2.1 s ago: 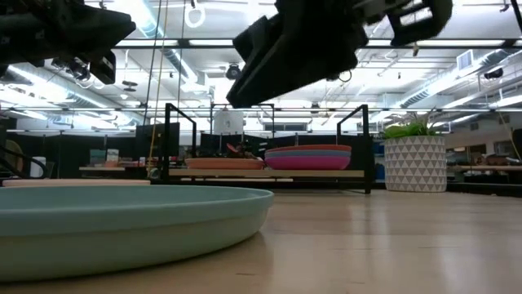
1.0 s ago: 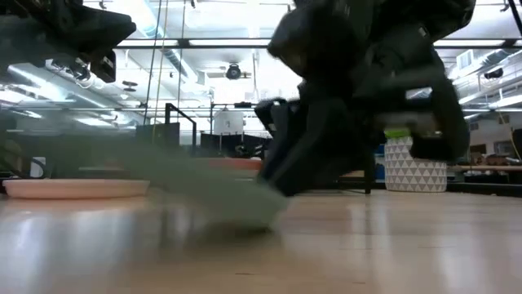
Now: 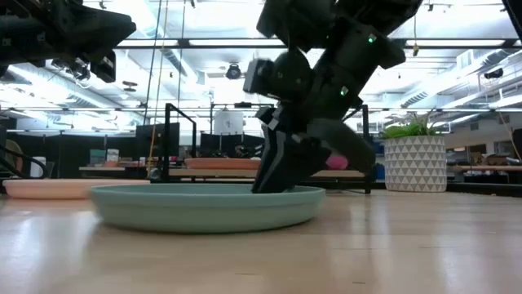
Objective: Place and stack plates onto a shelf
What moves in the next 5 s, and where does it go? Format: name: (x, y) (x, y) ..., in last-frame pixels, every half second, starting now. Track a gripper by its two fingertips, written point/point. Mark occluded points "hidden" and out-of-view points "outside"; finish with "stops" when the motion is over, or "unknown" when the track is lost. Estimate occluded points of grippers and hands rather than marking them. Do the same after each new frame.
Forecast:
light green plate: (207, 207) (225, 203) (244, 198) (254, 196) (257, 195) (228, 149) (216, 117) (227, 125) (228, 140) (225, 154) (224, 159)
robot's right gripper: (261, 199)/(257, 194) (268, 184)/(267, 179) (265, 148)/(258, 147) (304, 181)/(286, 175) (316, 199)/(309, 195) (271, 157)/(270, 156) (234, 119)/(234, 119) (222, 110)/(222, 110) (230, 144)/(230, 144) (229, 147)/(229, 147) (228, 140)/(228, 138)

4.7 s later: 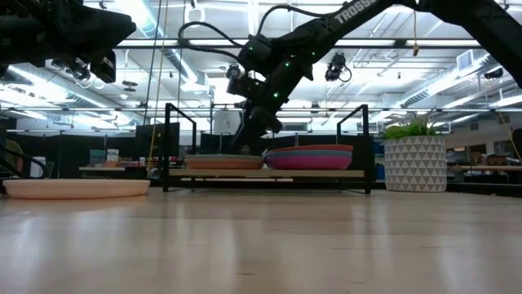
peach plate: (77, 189) (77, 189) (77, 189) (77, 189) (77, 189) (77, 189) (77, 189) (77, 189) (111, 170) (198, 120) (232, 118)
robot's left gripper: (136, 28)/(133, 24) (136, 28)/(133, 24) (136, 28)/(133, 24) (138, 29)/(135, 25) (146, 17)/(144, 12) (157, 97)/(156, 91) (114, 164)/(113, 164) (91, 192)/(86, 198) (95, 182)/(95, 182) (210, 94)/(210, 94) (237, 127)/(237, 127)
robot's right gripper: (231, 148)/(230, 147) (217, 132)/(216, 130) (240, 144)/(239, 143) (267, 137)/(267, 136) (307, 110)/(306, 109) (334, 123)/(333, 122) (340, 116)/(339, 115) (341, 115)/(340, 114) (341, 116)/(340, 115) (341, 116)/(340, 115) (345, 122)/(343, 121)

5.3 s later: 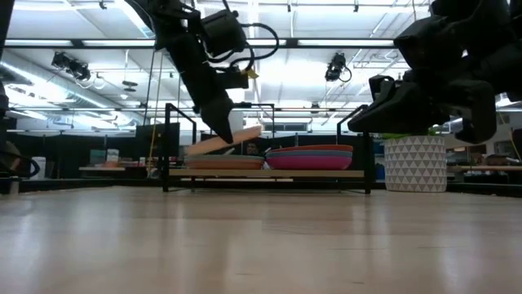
peach plate: (224, 141) (223, 152) (223, 155) stops
dark green plate: hidden hidden hidden hidden hidden hidden hidden hidden hidden (20, 129) (151, 102)
robot's left gripper: (230, 139)/(230, 139) (231, 137)/(233, 140) (224, 122)/(227, 126) (207, 142)/(209, 148) (217, 120)/(219, 123) (122, 137)/(132, 131) outside outside outside outside (179, 47)/(179, 47)
robot's right gripper: (350, 128)/(348, 127) (348, 126)/(347, 125) (348, 126)/(347, 125) (349, 125)/(347, 124) (349, 126)/(348, 125) (346, 123)/(345, 122) (343, 103)/(341, 101) (344, 115)/(342, 114) (346, 120)/(344, 119) (346, 120)/(345, 119) (349, 127)/(347, 126)

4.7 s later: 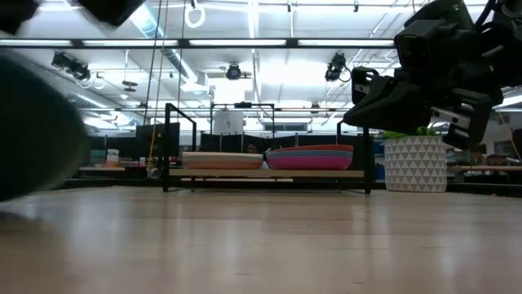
dark green plate: (20, 129) (238, 84) (264, 102) (290, 121) (311, 137) (311, 141) (311, 146) stops
robot's left gripper: outside (233, 65)/(233, 65) (255, 95)/(255, 95) (268, 113)/(268, 114) (281, 139)/(280, 140) (277, 131)/(272, 135) (262, 140)/(259, 140) (236, 146)/(233, 145) (200, 134)/(200, 134) (185, 132)/(185, 132) (181, 136)/(180, 136)
robot's right gripper: (346, 120)/(345, 119) (357, 137)/(355, 137) (377, 133)/(375, 132) (366, 112)/(364, 111) (359, 95)/(358, 96) (353, 96)/(353, 96) (354, 97)/(353, 97) (351, 100)/(351, 99) (349, 97)/(348, 97) (412, 170)/(408, 170) outside

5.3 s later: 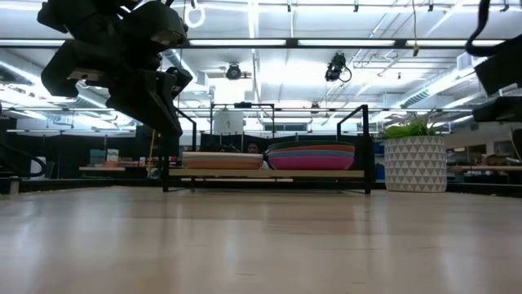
beige plate: hidden hidden (485, 166) (451, 132) (405, 84) (394, 80) (383, 77) (366, 78) (311, 104) (258, 107) (241, 125)
robot's left gripper: (180, 136)/(180, 136) (183, 132)/(183, 132) (229, 91)/(224, 94) (273, 108)/(264, 126) (287, 86)/(278, 109) (308, 51)/(296, 83) (317, 101)/(312, 113) (315, 99)/(311, 108) (284, 102)/(282, 108) (246, 111)/(246, 116) (228, 128)/(227, 133)
robot's right gripper: outside outside outside (414, 171)/(413, 171) (375, 148)/(375, 149) (370, 145)/(370, 146) (360, 145)/(360, 147) (345, 103)/(345, 107) (345, 53)/(345, 55) (358, 42)/(357, 45) (363, 62)/(362, 65)

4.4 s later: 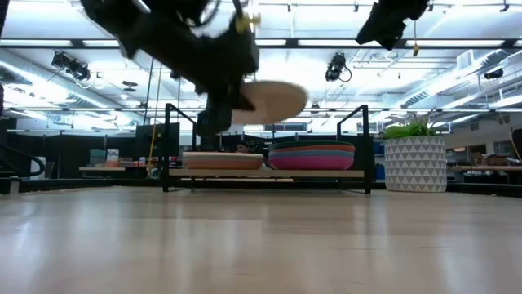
beige plate: (261, 103) (244, 121) (228, 140) (223, 151) stops
robot's left gripper: (253, 100)/(252, 105) (229, 125)/(229, 129) (231, 125)/(231, 136) (239, 127)/(239, 136) (242, 129)/(247, 137) (245, 92)/(250, 98) (207, 60)/(206, 56) (170, 60)/(168, 54) (157, 70)/(154, 64) (157, 63)/(156, 59) (157, 62)/(156, 59)
robot's right gripper: (357, 38)/(356, 41) (364, 63)/(363, 65) (361, 60)/(360, 62) (364, 58)/(362, 61) (365, 55)/(364, 58) (366, 57)/(364, 59) (372, 65)/(371, 67) (398, 81)/(397, 83) (406, 79)/(404, 81) (404, 62)/(403, 65) (404, 62)/(403, 65)

